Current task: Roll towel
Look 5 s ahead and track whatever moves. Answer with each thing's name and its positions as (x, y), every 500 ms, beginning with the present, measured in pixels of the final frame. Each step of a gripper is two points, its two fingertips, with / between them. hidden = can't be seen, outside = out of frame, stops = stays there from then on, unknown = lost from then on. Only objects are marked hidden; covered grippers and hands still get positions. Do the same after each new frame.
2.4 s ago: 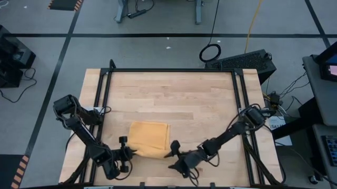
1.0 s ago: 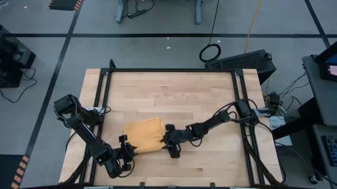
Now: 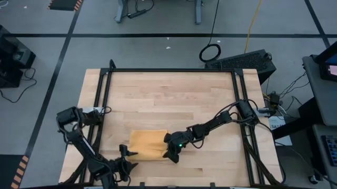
yellow towel: (148, 145) (151, 144) (152, 142) (151, 146) (151, 145) (150, 145) (149, 154) stops
robot's left gripper: (138, 153)/(138, 164) (141, 148)/(142, 157) (141, 150)/(141, 150) (140, 151)/(140, 152) (139, 152)/(139, 153) (140, 150)/(140, 152) (131, 143)/(132, 151) (136, 154)/(136, 163) (139, 154)/(140, 166) (141, 156)/(142, 163) (139, 158)/(140, 160)
robot's right gripper: (166, 158)/(166, 156) (166, 158)/(166, 156) (167, 158)/(167, 154) (169, 165)/(167, 156) (166, 161)/(166, 149) (164, 155)/(164, 145) (167, 161)/(166, 159) (167, 159)/(167, 158) (166, 158)/(167, 156) (166, 159)/(166, 154) (172, 160)/(170, 151)

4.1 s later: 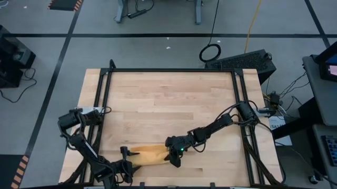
robot's left gripper: (140, 154)/(141, 166) (141, 156)/(141, 161) (139, 158)/(139, 161) (138, 158)/(138, 161) (138, 158)/(138, 161) (135, 151)/(137, 159) (132, 149)/(134, 162) (132, 151)/(134, 161) (133, 155)/(133, 156) stops
robot's right gripper: (166, 157)/(167, 156) (166, 158)/(166, 152) (171, 164)/(168, 155) (166, 165)/(164, 155) (164, 160)/(163, 149) (164, 154)/(164, 147) (164, 152)/(164, 150) (164, 152)/(164, 150) (165, 153)/(165, 150) (164, 162)/(161, 154) (157, 154)/(156, 151)

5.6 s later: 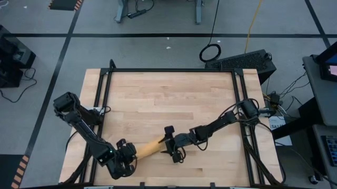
yellow towel: (147, 149) (147, 149) (149, 152) (151, 154) stops
robot's left gripper: (136, 156)/(136, 157) (135, 158)/(135, 159) (135, 158)/(136, 158) (137, 163)/(137, 165) (137, 161)/(137, 162) (133, 156)/(134, 162) (141, 157)/(140, 165) (141, 155)/(141, 155) stops
robot's right gripper: (160, 151)/(158, 143) (161, 147)/(159, 137) (163, 146)/(162, 140) (168, 152)/(167, 151) (170, 153)/(170, 152) (171, 151)/(171, 151) (171, 151)/(171, 150) (171, 151)/(171, 150) (170, 149)/(170, 146) (163, 153)/(160, 146) (155, 151)/(155, 151)

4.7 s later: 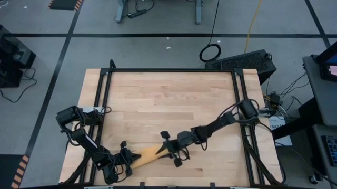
robot's left gripper: (140, 156)/(140, 156) (140, 157)/(140, 157) (142, 154)/(142, 154) (149, 154)/(149, 154) (150, 146)/(150, 147) (167, 134)/(167, 134) (161, 126)/(161, 126) (156, 121)/(156, 122) (148, 118)/(148, 118) (145, 118)/(145, 118) (142, 118)/(142, 118)
robot's right gripper: (158, 159)/(156, 154) (155, 150)/(155, 149) (156, 149)/(156, 149) (156, 149)/(156, 149) (156, 145)/(156, 145) (177, 129)/(177, 129) (195, 124)/(195, 124) (203, 122)/(203, 122) (203, 120)/(203, 120) (208, 113)/(208, 113) (211, 115)/(211, 115)

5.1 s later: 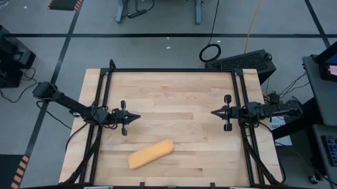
robot's left gripper: (141, 117)/(141, 117) (136, 118)/(136, 119) (132, 117)/(132, 117) stops

